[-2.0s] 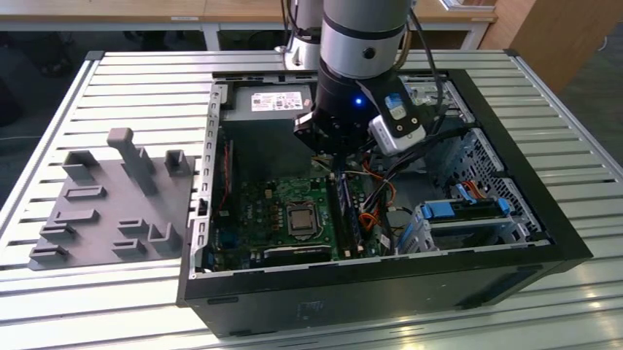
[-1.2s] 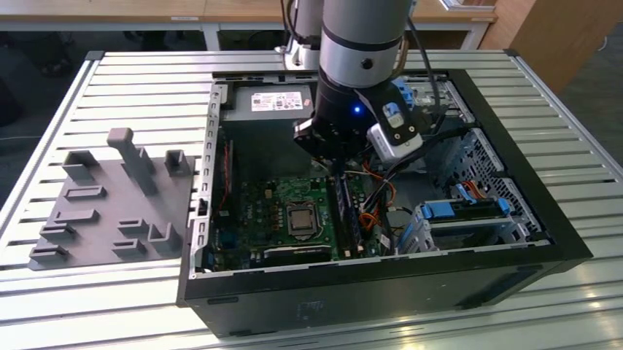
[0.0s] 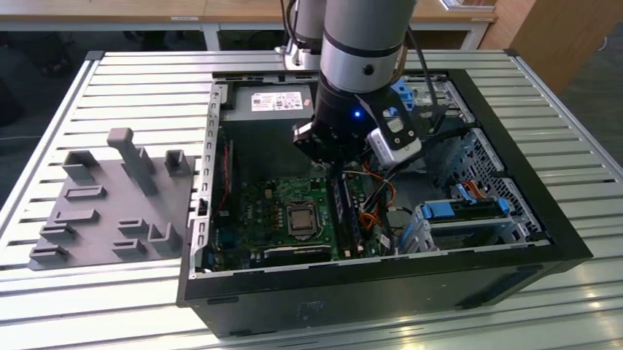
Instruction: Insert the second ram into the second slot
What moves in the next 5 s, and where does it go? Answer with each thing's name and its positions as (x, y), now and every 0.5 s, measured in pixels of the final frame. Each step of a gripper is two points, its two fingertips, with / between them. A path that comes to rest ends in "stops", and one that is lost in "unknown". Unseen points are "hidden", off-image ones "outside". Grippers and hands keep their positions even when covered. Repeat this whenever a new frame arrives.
gripper: (337, 175)/(334, 175) (337, 176)/(334, 176) (336, 178)/(334, 178) (336, 181)/(334, 181) (336, 186)/(333, 186) (337, 189)/(334, 189) (337, 193)/(334, 193) (338, 194)/(336, 195) stops

